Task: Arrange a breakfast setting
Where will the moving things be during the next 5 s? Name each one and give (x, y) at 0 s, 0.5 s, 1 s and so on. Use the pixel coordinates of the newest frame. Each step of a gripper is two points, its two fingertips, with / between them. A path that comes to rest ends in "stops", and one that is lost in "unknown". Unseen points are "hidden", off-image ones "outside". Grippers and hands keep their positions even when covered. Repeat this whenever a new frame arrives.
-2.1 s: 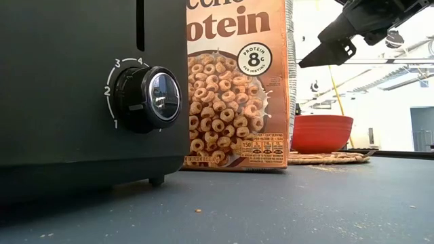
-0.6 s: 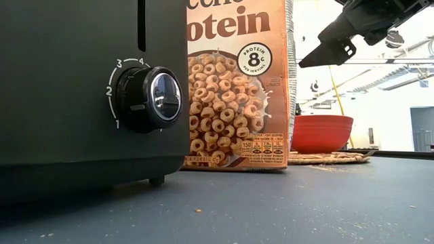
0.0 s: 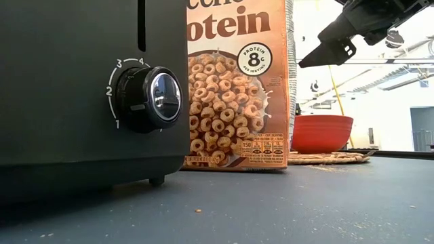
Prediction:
robot's left gripper: outside (201, 4)/outside (210, 60)/(211, 56) (218, 80)/(219, 76) (225, 83)/(226, 78) (229, 81)/(231, 76) (227, 93)/(229, 88) (227, 96)/(230, 92) (231, 118)/(233, 115) (229, 121)/(233, 117) (231, 120)/(240, 108)
robot's right gripper: (318, 38)/(303, 63) (318, 38)/(303, 63) (320, 40)/(302, 62) (325, 37)/(303, 55) (319, 25)/(300, 35) (302, 44)/(292, 44) (297, 49)/(290, 48) stops

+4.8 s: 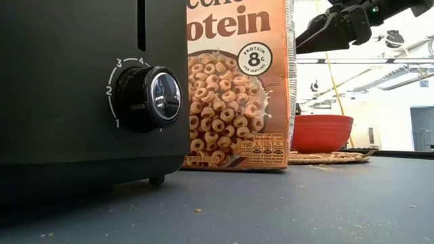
robot's left gripper: (227, 124)/(236, 114) (232, 120)/(241, 107) (231, 109)/(239, 96) (213, 82)/(220, 70) (168, 66)/(178, 60) (139, 96)/(149, 94) (139, 120)/(149, 118) (143, 133)/(153, 131) stops

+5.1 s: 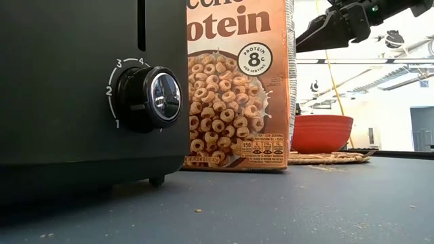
robot's left gripper: (145, 135)/(155, 132) (143, 135)/(156, 132) (146, 133)/(158, 132) (145, 136)/(157, 135) (146, 137)/(154, 136) (148, 131)/(156, 130) (148, 112)/(156, 111) (148, 111)/(156, 110) (149, 111)/(157, 109) (137, 114)/(155, 111) (140, 113)/(159, 108)

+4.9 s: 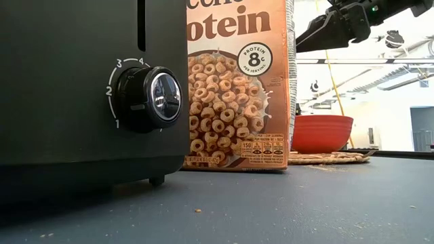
robot's left gripper: (139, 111)/(158, 108) (141, 125)/(162, 119) (143, 135)/(165, 129) (141, 146)/(162, 142) (143, 146)/(160, 142) (142, 145)/(160, 142) (142, 131)/(159, 128) (148, 106)/(162, 102) (183, 71)/(192, 63) (203, 42)/(208, 32) (211, 34)/(216, 23)
robot's right gripper: (296, 48)/(290, 47) (296, 48)/(290, 47) (296, 48)/(290, 47) (297, 48)/(290, 48) (297, 49)/(290, 48) (297, 48)/(290, 48) (297, 48)/(290, 48) (296, 48)/(290, 48) (283, 35)/(286, 43) outside/(280, 13) outside/(251, 7)

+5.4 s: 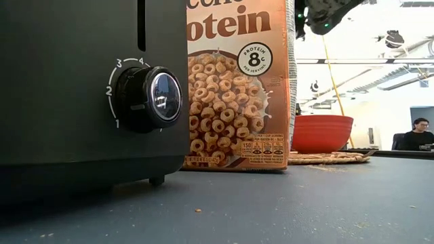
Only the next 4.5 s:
robot's left gripper: (213, 29)/(218, 18) (214, 29)/(218, 19) (213, 36)/(217, 26) (213, 38)/(217, 27) (218, 57)/(223, 47) (218, 61)/(223, 51) stops
robot's right gripper: outside/(227, 15) (221, 6)/(220, 25) outside/(218, 8) (222, 2)/(221, 17) (213, 20)/(211, 34) (217, 33)/(213, 44) (222, 38)/(216, 49) (218, 37)/(212, 47) (217, 43)/(214, 49) (218, 44)/(215, 50)

